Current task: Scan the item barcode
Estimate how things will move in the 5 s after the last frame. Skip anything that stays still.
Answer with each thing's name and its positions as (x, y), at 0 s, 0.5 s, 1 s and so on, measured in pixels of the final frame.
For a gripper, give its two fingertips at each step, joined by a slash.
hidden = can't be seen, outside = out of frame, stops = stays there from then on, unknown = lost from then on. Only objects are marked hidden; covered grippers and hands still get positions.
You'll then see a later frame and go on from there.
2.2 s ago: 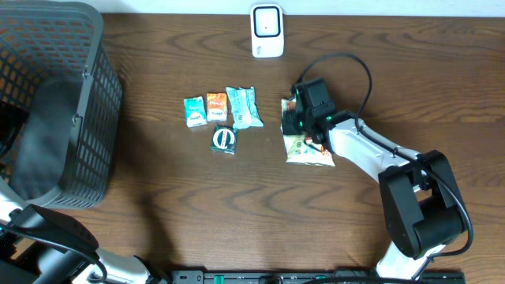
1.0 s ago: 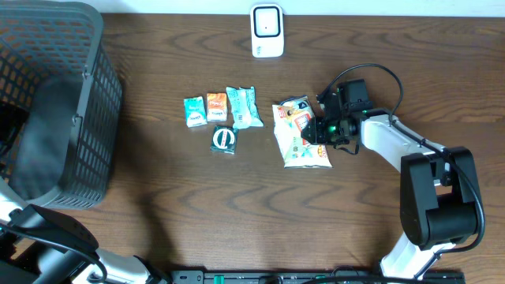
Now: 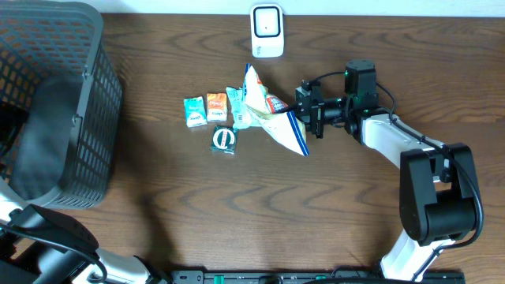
white and yellow snack bag: (273, 111) (272, 107) (281, 58) (269, 30) (275, 13) (320, 22) (388, 44) (455, 66) (482, 75) stops
light teal wipes packet: (244, 107) (244, 107) (244, 107) (244, 107) (244, 107) (244, 107) (244, 107) (244, 107) (244, 107) (244, 107) (250, 99)
robot's right gripper: (275, 118)/(275, 119) (274, 113)/(274, 113) (289, 59)/(289, 59) outside (278, 2)/(278, 2) (387, 2)/(387, 2) (474, 63)/outside (377, 56)/(399, 70) (244, 90)/(270, 88) (235, 108)/(255, 109) (243, 104)/(243, 104)

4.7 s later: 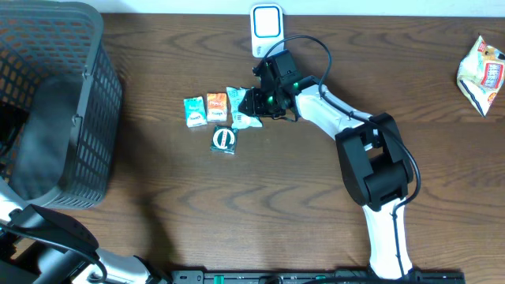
light teal wipes packet: (244, 107) (255, 94) (279, 31) (282, 29) (286, 33) (290, 43) (298, 80) (297, 111) (296, 112) (295, 115) (282, 84)
robot's right gripper: (240, 109)/(251, 109) (256, 95)/(256, 95) (283, 33)/(283, 33) (287, 32)/(287, 32) (287, 33)/(287, 33) (296, 45)/(296, 45) (313, 98)/(313, 98) (275, 126)/(279, 121) (270, 107)/(288, 92) (285, 113)/(305, 105) (287, 104)/(291, 103)

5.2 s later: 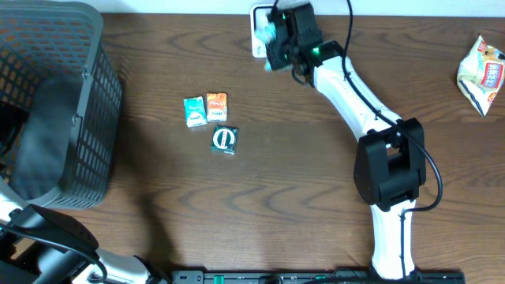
light teal wipes packet: (270, 46) (267, 22) (277, 21) (357, 40) (459, 91) hidden (492, 143) stops
robot's right gripper: (272, 47)/(276, 46) (265, 4)/(269, 3) (268, 14)/(272, 13) (364, 18)/(368, 18) (474, 78)/(489, 84) (437, 84)/(470, 102) (312, 53)/(337, 58) (222, 114)/(249, 103) (216, 95)/(243, 89) (215, 96)/(231, 95) (210, 107)/(223, 108)

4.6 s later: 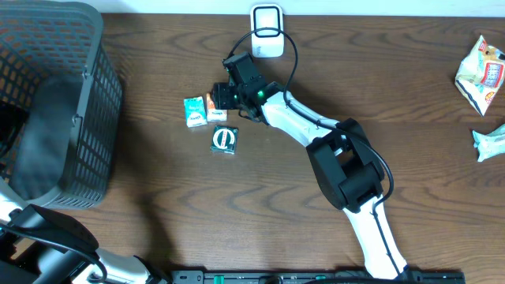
orange tissue pack: (217, 106) (215, 106) (228, 107) (250, 108) hidden hidden (268, 113) (266, 117) (285, 131) (292, 131) (292, 131)
robot's right gripper: (210, 95)/(226, 95) (211, 108)/(224, 108) (227, 108)/(227, 108) (272, 109)/(272, 109) (265, 105)/(279, 104) (271, 116)/(284, 112) (280, 114)/(280, 114) (260, 106)/(260, 106) (293, 128)/(296, 130) (317, 115)/(324, 117) (288, 128)/(301, 127)

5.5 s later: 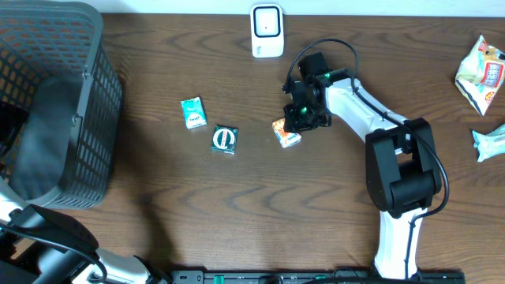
orange tissue pack: (286, 132) (267, 128) (274, 109) (283, 96) (297, 95) hidden hidden hidden hidden hidden (430, 76)
robot's right gripper: (285, 129)/(291, 128) (274, 134)/(274, 134) (281, 97)/(281, 97) (287, 93)/(287, 93) (301, 88)/(301, 88) (279, 9)/(279, 9) outside (273, 13)/(273, 13) (277, 17)/(277, 17) outside (433, 58)/(456, 51)

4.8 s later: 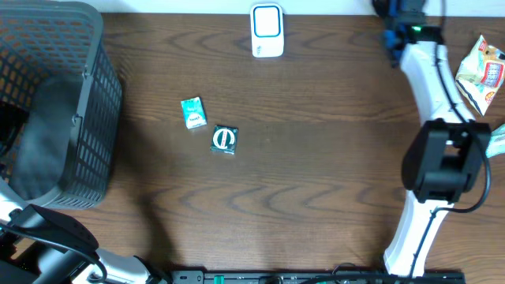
dark green square packet with white ring: (224, 140) (224, 140) (224, 140) (224, 140) (224, 140) (226, 144) (236, 160) (239, 163) stops
robot's right gripper: (409, 34)/(409, 34) (413, 77)/(451, 75) (300, 73)/(319, 71) (230, 114)/(260, 104) (211, 117)/(244, 114) (216, 128)/(226, 127) (230, 146)/(252, 137) (219, 166)/(244, 139) (229, 177)/(250, 152) (230, 178)/(249, 159) (231, 175)/(247, 163)

